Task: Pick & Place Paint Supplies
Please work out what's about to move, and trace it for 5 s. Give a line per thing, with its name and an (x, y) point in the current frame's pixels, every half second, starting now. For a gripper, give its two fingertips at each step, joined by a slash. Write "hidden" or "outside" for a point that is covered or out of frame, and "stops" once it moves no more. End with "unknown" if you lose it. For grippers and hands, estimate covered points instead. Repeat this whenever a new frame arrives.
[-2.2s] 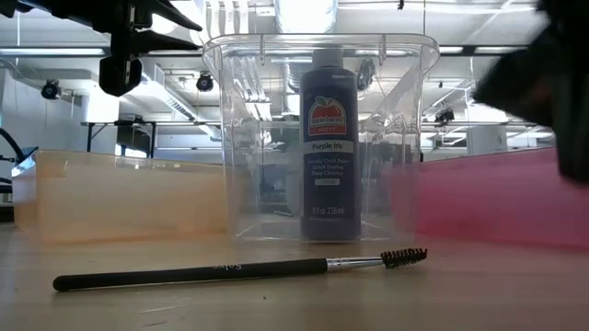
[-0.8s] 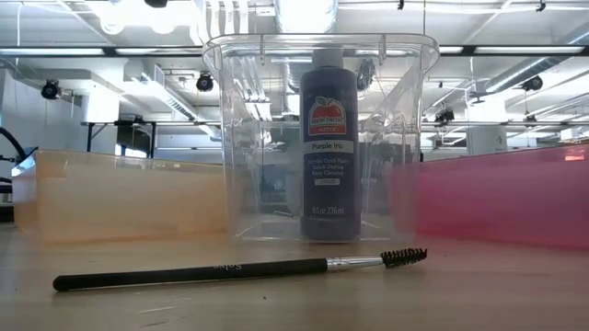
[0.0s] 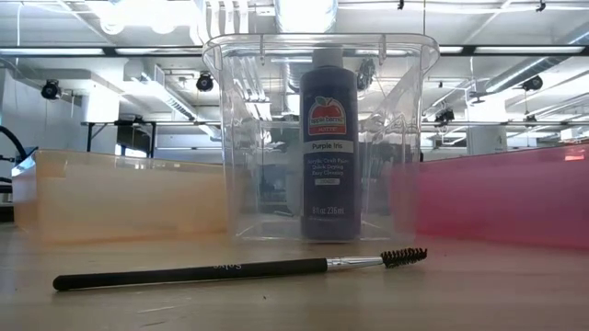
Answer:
thin black brush: hidden hidden hidden (115, 92) (120, 102) (128, 117) (135, 133) hidden hidden hidden hidden
robot's left gripper: outside outside outside (152, 67)/(151, 66) (155, 98)/(156, 97) (131, 124)/(133, 123) (137, 131)/(140, 127) (145, 121)/(153, 107) (170, 56)/(173, 40) outside outside

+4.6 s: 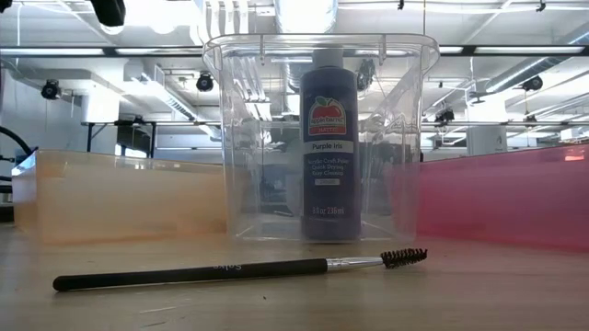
black spoolie brush: (240, 271) (240, 271) (240, 271) (240, 271) (240, 271) (242, 272) (252, 271) (281, 264) hidden hidden hidden
robot's right gripper: outside outside outside/(462, 61) (384, 183)/(399, 201) (381, 221)/(395, 229) (384, 243)/(393, 255) (413, 270)/(412, 272) (484, 319)/(483, 319) outside outside outside

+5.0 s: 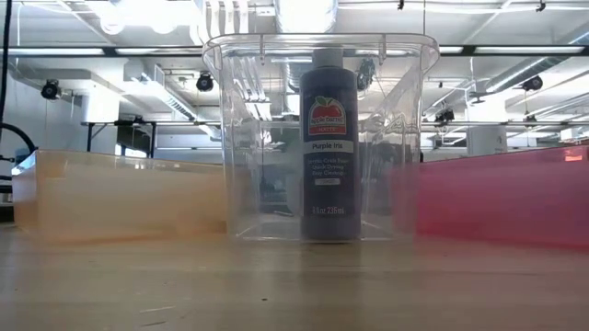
black spoolie brush: hidden hidden hidden hidden hidden (125, 5) (136, 52) (135, 99) (140, 112) (153, 118) hidden
robot's left gripper: outside outside outside outside outside (150, 9)/(150, 6) (165, 56)/(166, 53) (158, 122)/(159, 120) (158, 123)/(161, 116) (157, 122)/(161, 115) (159, 115)/(163, 107)

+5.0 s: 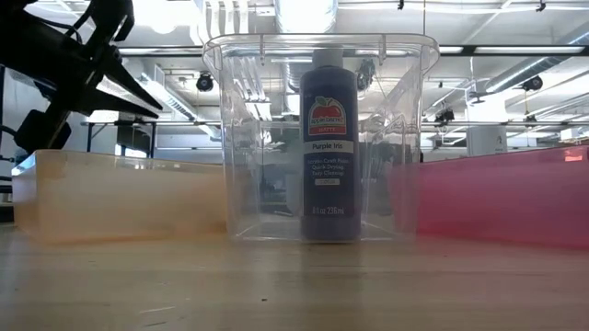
orange plastic bin: (127, 196) (127, 196) (127, 196) (127, 196) (127, 196) (127, 196) (127, 196) (127, 196) (127, 196) (128, 193) (131, 181)
robot's left gripper: (159, 115)/(163, 107) (172, 50)/(174, 42) outside (214, 24)/(214, 22) (216, 134)/(220, 132) (213, 170)/(218, 169) (206, 197)/(212, 196) (215, 197)/(220, 196) (213, 199)/(218, 198) (210, 208)/(215, 207) (214, 211)/(219, 210)

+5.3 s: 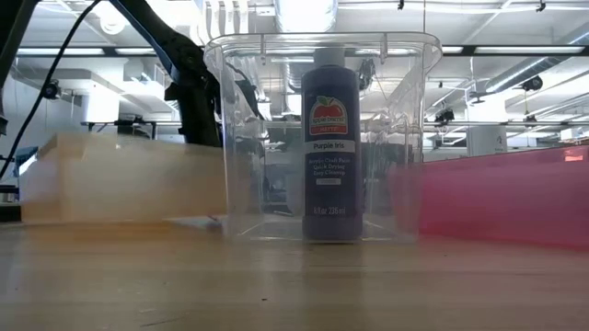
orange plastic bin: (133, 179) (129, 196) stops
robot's left gripper: (213, 211)/(218, 210) (216, 200)/(221, 199) (220, 199)/(225, 197) (218, 212)/(223, 211) (212, 213)/(217, 212) (210, 212)/(215, 211) (202, 210)/(207, 209) (209, 209)/(214, 208) (204, 218)/(210, 218) (203, 220)/(206, 220) (210, 210)/(210, 210)

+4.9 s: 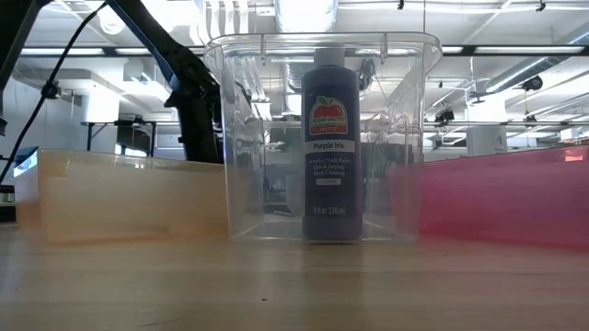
thin black brush: hidden hidden (198, 137) (147, 147) hidden hidden hidden hidden hidden hidden hidden
robot's left gripper: (211, 213)/(211, 213) (218, 184)/(218, 184) (202, 136)/(202, 136) (136, 145)/(136, 145) (129, 156)/(129, 154) (168, 141)/(173, 136) (244, 147)/(249, 141) (277, 178)/(280, 176) (279, 192)/(279, 191) (281, 200)/(281, 200) (284, 207)/(284, 207)

